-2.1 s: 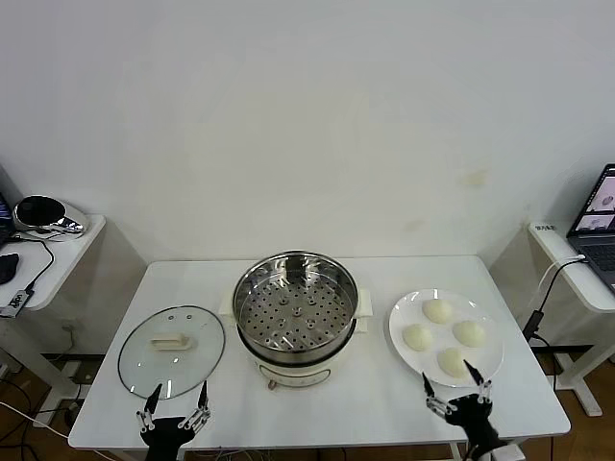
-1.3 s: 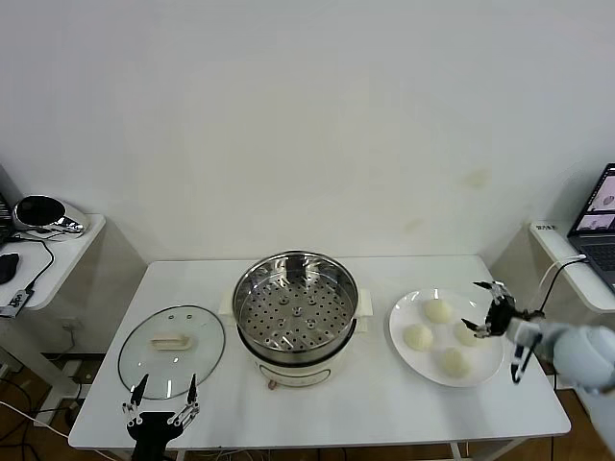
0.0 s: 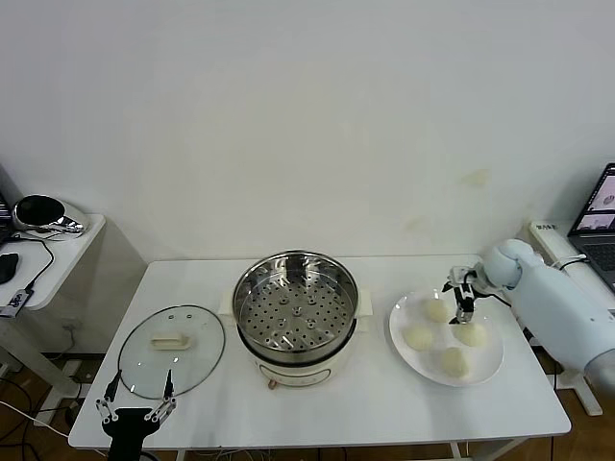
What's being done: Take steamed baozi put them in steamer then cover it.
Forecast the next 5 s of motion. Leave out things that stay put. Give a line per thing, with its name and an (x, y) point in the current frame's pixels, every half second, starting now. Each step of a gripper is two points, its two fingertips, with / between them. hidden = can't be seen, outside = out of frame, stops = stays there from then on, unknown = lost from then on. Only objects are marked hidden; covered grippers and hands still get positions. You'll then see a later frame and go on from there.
white baozi: (437, 310) (437, 310) (436, 310) (440, 288) (401, 240) (336, 240) (299, 263) (293, 276) stops
robot's left gripper: (122, 368)/(171, 368) (120, 368)/(169, 368) (119, 368)/(169, 368) (122, 364)/(171, 365) (120, 358)/(169, 359) (114, 359)/(163, 358) (109, 357)/(159, 355) (107, 357)/(157, 355) (105, 356)/(156, 353) (106, 346)/(157, 345) (105, 340)/(157, 340)
robot's right gripper: (445, 293)/(450, 323) (441, 297)/(445, 323) (443, 299)/(447, 320) (441, 265)/(446, 287) (389, 216)/(397, 240) (317, 233)/(333, 254) (289, 255)/(311, 269) (285, 271)/(308, 280) (281, 261)/(313, 275) (334, 240)/(356, 271) (415, 272)/(429, 307)

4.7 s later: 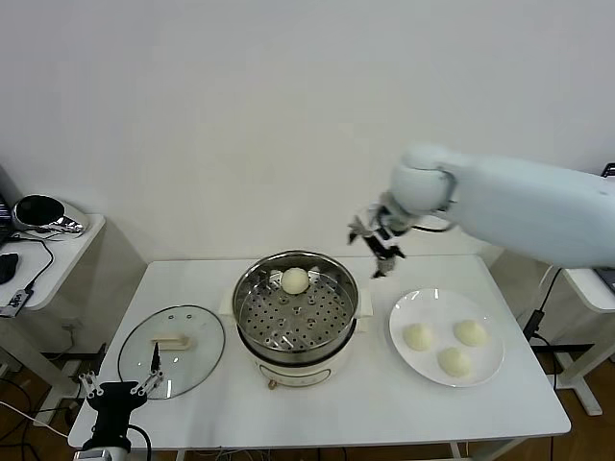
white baozi: (417, 336) (417, 336) (417, 336) (417, 336) (414, 328) (396, 289) (379, 250) (305, 263) (274, 292) (266, 304) (263, 308)
robot's left gripper: (106, 342)/(158, 341) (103, 342)/(154, 342) (96, 345)/(148, 344) (95, 347)/(146, 346) (96, 347)/(147, 345) (98, 343)/(149, 342) (101, 338)/(151, 337) stops
robot's right gripper: (374, 249)/(391, 283) (428, 282)/(441, 316) (427, 311)/(438, 343) (417, 322)/(427, 352) (416, 325)/(424, 347) (414, 288)/(421, 311) (367, 236)/(372, 261) (302, 255)/(305, 280) (274, 282)/(276, 306) (266, 289)/(268, 320) (307, 261)/(312, 295)

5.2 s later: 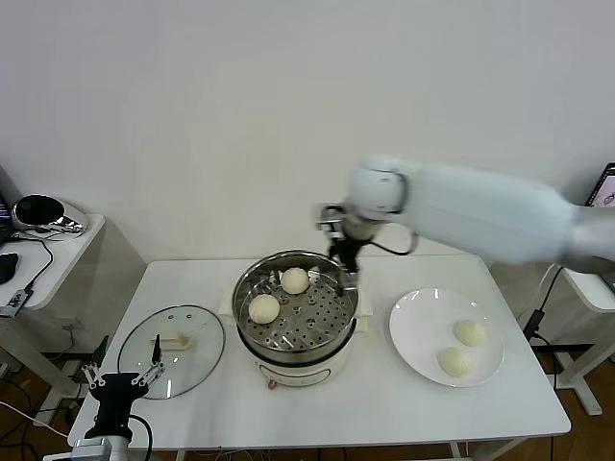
white baozi: (455, 361) (455, 361) (455, 361) (455, 361) (453, 355) (421, 335) (369, 306) (317, 278) (294, 317) (293, 332) (293, 332)
robot's left gripper: (107, 334)/(157, 333) (115, 339)/(164, 338) (111, 345)/(161, 344) (107, 346)/(157, 345) (106, 348)/(156, 346) (108, 346)/(158, 345) (104, 345)/(154, 343) (96, 345)/(147, 342) (93, 348)/(144, 344) (93, 350)/(145, 346) (94, 345)/(146, 342)
robot's right gripper: (346, 261)/(354, 296) (432, 299)/(445, 335) (458, 335)/(472, 371) (456, 343)/(468, 377) (450, 345)/(459, 372) (448, 309)/(456, 335) (384, 244)/(396, 271) (304, 271)/(325, 293) (281, 311)/(309, 325) (279, 325)/(312, 337) (301, 281)/(331, 306)

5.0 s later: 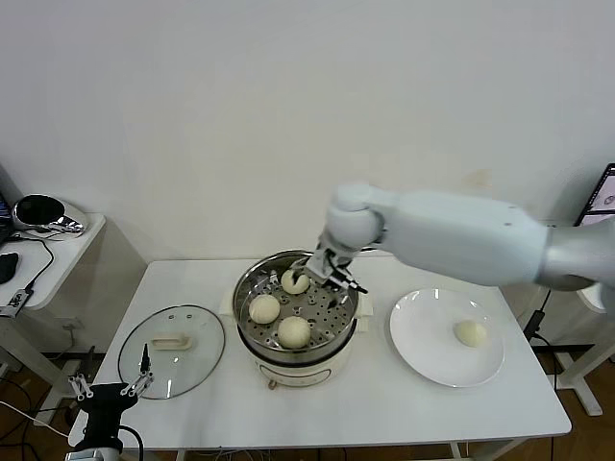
white baozi: (469, 332) (469, 332) (469, 332) (469, 332) (469, 332) (471, 328) (461, 302) (406, 259) (376, 275) (346, 290) (322, 302)
robot's left gripper: (94, 345)/(146, 342) (108, 341)/(158, 340) (112, 343)/(162, 343) (110, 346)/(160, 346) (107, 348)/(158, 347) (107, 347)/(158, 346) (109, 344)/(159, 343) (119, 344)/(168, 344) (115, 343)/(164, 343) (112, 340)/(162, 339) (109, 338)/(159, 338)
robot's right gripper: (301, 281)/(331, 306) (401, 265)/(413, 301) (457, 296)/(468, 330) (466, 311)/(477, 344) (470, 318)/(479, 347) (474, 321)/(480, 342) (470, 292)/(474, 313) (393, 242)/(397, 267) (329, 262)/(333, 287) (322, 280)/(326, 303) (325, 291)/(329, 313)

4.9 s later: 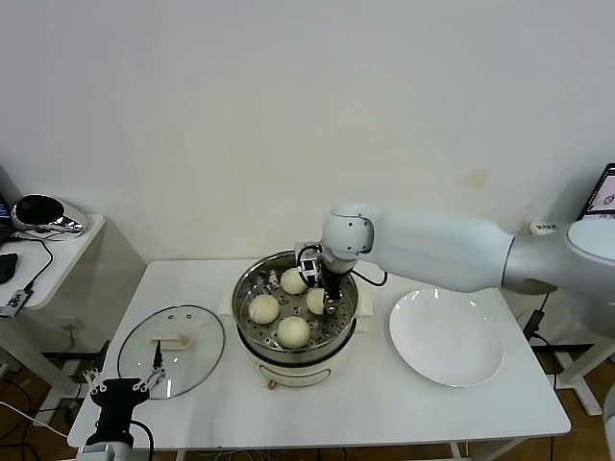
glass lid with cream handle: (171, 352) (171, 352) (171, 352) (171, 352) (171, 352) (171, 352) (171, 352) (171, 352) (170, 351) (164, 349) (141, 342)
robot's left gripper: (110, 339)/(160, 338) (108, 337)/(159, 337) (105, 336)/(156, 335) (99, 341)/(151, 337) (93, 332)/(138, 344) (133, 324)/(149, 346) (156, 315)/(163, 338) (165, 310)/(169, 332) (169, 313)/(171, 327) (167, 319)/(168, 321) (146, 308)/(147, 310)
robot's right gripper: (324, 289)/(327, 312) (325, 279)/(330, 312) (315, 256)/(313, 292) (333, 226)/(310, 258) (439, 251)/(399, 264) (546, 319)/(498, 314) (583, 350)/(530, 339) (587, 359)/(534, 348) (585, 363)/(532, 352) (584, 363)/(531, 353) (575, 355)/(523, 346)

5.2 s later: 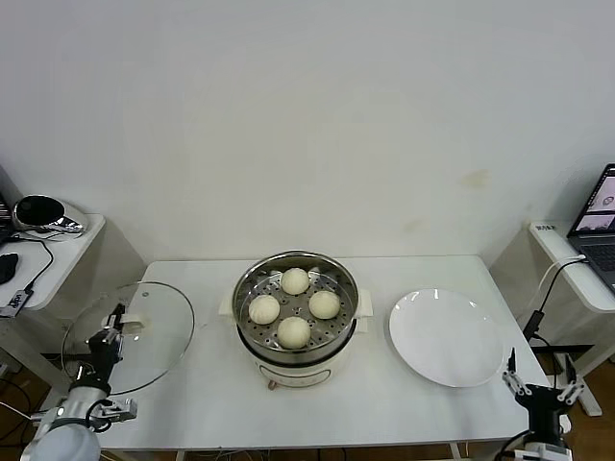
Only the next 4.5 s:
glass lid with cream handle: (128, 338) (174, 316) (238, 301) (281, 297) (290, 297) (294, 299) stops
robot's left gripper: (127, 302)/(129, 305) (153, 277)/(154, 280) (228, 257)/(229, 260) (276, 254)/(276, 257) (287, 256)/(288, 259) (292, 259)/(293, 262) (292, 260)/(292, 263) (291, 260)/(291, 263) (293, 262)/(293, 264) (295, 263)/(295, 267)
robot's right gripper: (568, 353)/(517, 345) (542, 351)/(494, 345) (522, 348)/(476, 344) (513, 350)/(468, 346) (512, 350)/(467, 347) (510, 351)/(466, 348) (508, 352)/(464, 349) stops

